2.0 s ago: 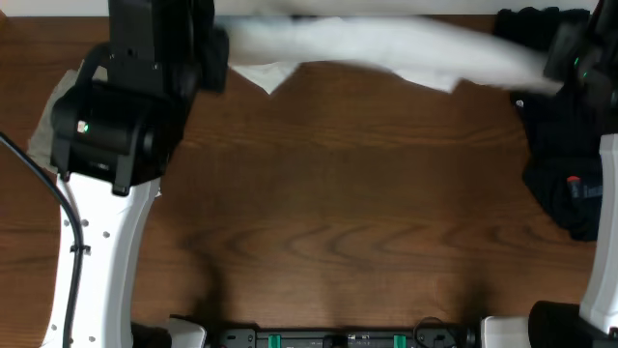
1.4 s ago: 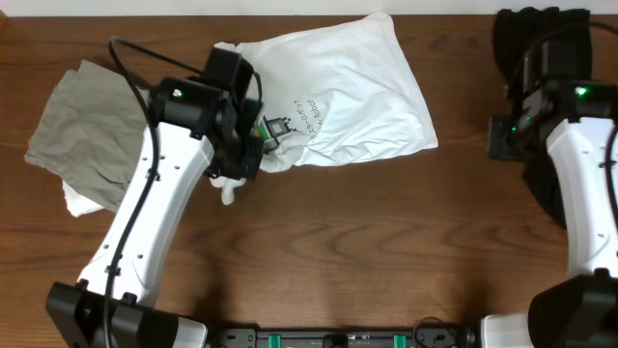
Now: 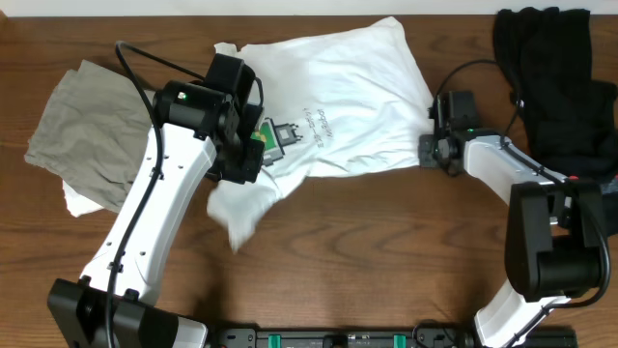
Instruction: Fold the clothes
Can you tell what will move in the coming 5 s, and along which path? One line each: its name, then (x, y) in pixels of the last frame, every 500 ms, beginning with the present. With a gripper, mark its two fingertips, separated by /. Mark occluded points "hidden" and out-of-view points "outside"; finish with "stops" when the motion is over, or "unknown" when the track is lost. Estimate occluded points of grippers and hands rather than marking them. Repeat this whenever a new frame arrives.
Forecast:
white robot-print T-shirt: (323, 114) (343, 125) (363, 135) (367, 137) (367, 137) (368, 131) (369, 124) stops
robot's left gripper: (237, 171)/(244, 173) (243, 187)/(248, 188) (248, 153)/(254, 154) (235, 154)/(258, 153) (254, 152)/(267, 150) (231, 100)/(233, 100) (215, 132)/(231, 131) (258, 155)/(277, 156) (251, 172)/(273, 167) (264, 171)/(277, 167) (271, 166)/(273, 165)
robot's right gripper: (436, 155)/(439, 155) (486, 167)/(487, 167) (506, 184)/(506, 184) stops

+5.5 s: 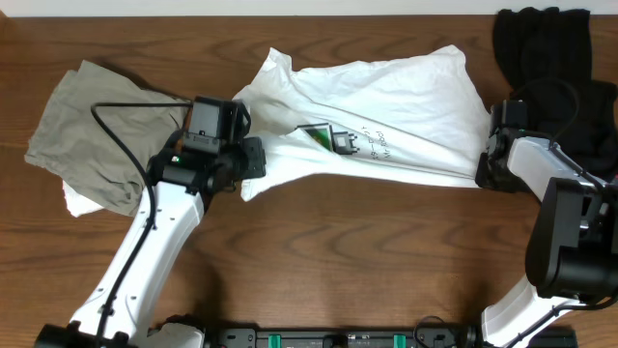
white robot-print T-shirt: (367, 122) (363, 137) (359, 143) (359, 143) (359, 143) (358, 148) (358, 153) (357, 155) (357, 155) (356, 153) (355, 150)
robot's left gripper: (254, 157)/(256, 157) (285, 204)/(287, 204) (311, 232)/(317, 234) (277, 216)/(295, 220) (271, 235)/(290, 236) (301, 239)/(302, 239) (329, 284)/(339, 297) (273, 204)/(291, 209) (264, 181)/(278, 180) (241, 145)/(255, 143) (230, 158)/(243, 156)

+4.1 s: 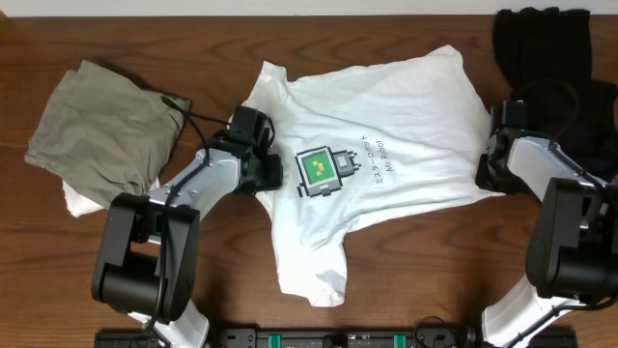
robot's left gripper: (267, 179)/(280, 178) (227, 133)/(241, 131) (227, 154)/(241, 152) (232, 177)/(245, 175) (256, 193)/(267, 191) (259, 188)/(269, 186) (259, 184)/(270, 182) (266, 184)/(276, 182) (254, 189)/(263, 187) (234, 170)/(242, 168) (224, 176)/(234, 174)

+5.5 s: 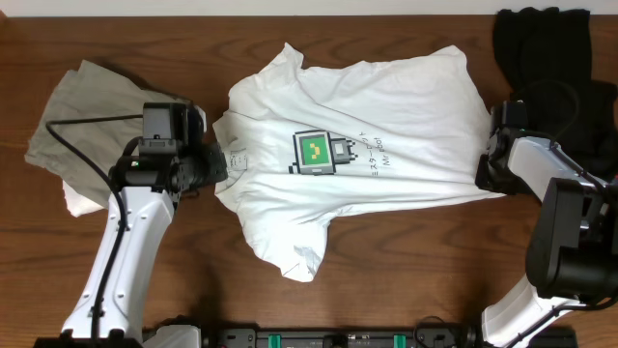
robot's left gripper: (208, 166)/(221, 163) (220, 204)/(232, 199) (227, 195)/(228, 195) (204, 191)/(207, 190) (197, 194)/(209, 188) (209, 199)/(226, 192) (236, 246)/(253, 238) (242, 243)/(258, 234) (254, 234)/(255, 233) (256, 224)/(257, 223) (244, 215)/(245, 215)
robot's right gripper: (505, 187)/(506, 187) (505, 187)/(506, 187) (505, 187)/(505, 187) (504, 187)/(505, 187) (504, 187)/(504, 187) (503, 187)/(504, 187) (504, 187)/(504, 187) (503, 187)/(504, 187) (503, 187)/(504, 187) (501, 188)/(501, 188) (510, 173)/(510, 173)

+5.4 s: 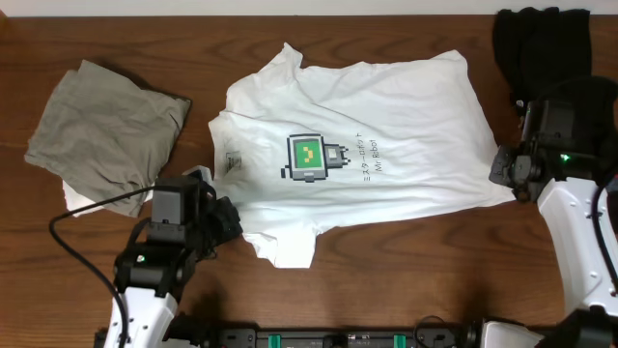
robot's left gripper: (235, 211)/(235, 211) (231, 213)/(232, 212) (231, 213)/(232, 212) (231, 213)/(232, 212) (231, 213)/(232, 212) (231, 213)/(232, 212) (231, 213)/(232, 212) (231, 213)/(232, 212) (231, 213)/(232, 213) (225, 211)/(226, 211) (218, 196)/(219, 196)
robot's right gripper: (512, 170)/(517, 172) (510, 202)/(515, 204) (512, 199)/(518, 201) (512, 197)/(518, 200) (506, 197)/(516, 202) (501, 193)/(514, 200) (500, 191)/(509, 196) (502, 190)/(502, 190) (521, 186)/(521, 186) (539, 191)/(539, 191) (554, 189)/(554, 189)

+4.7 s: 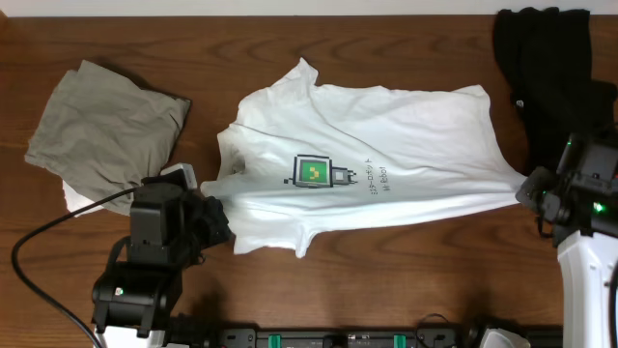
robot's left gripper: (219, 203)/(220, 203) (219, 188)/(220, 188) (223, 169)/(224, 169) (227, 161)/(228, 161) (225, 160)/(226, 160) (225, 155)/(226, 155) (225, 157)/(229, 156) (216, 157)/(229, 152) (221, 210)/(236, 204) (240, 228)/(254, 223) (273, 225)/(273, 224)
robot's right gripper: (547, 192)/(547, 192) (550, 189)/(550, 189) (530, 180)/(530, 180) (512, 164)/(512, 164) (504, 162)/(504, 162) (502, 162)/(502, 162) (502, 153)/(504, 154) (498, 159)/(505, 162) (501, 154)/(509, 158) (500, 161)/(508, 165) (500, 161)/(507, 165)

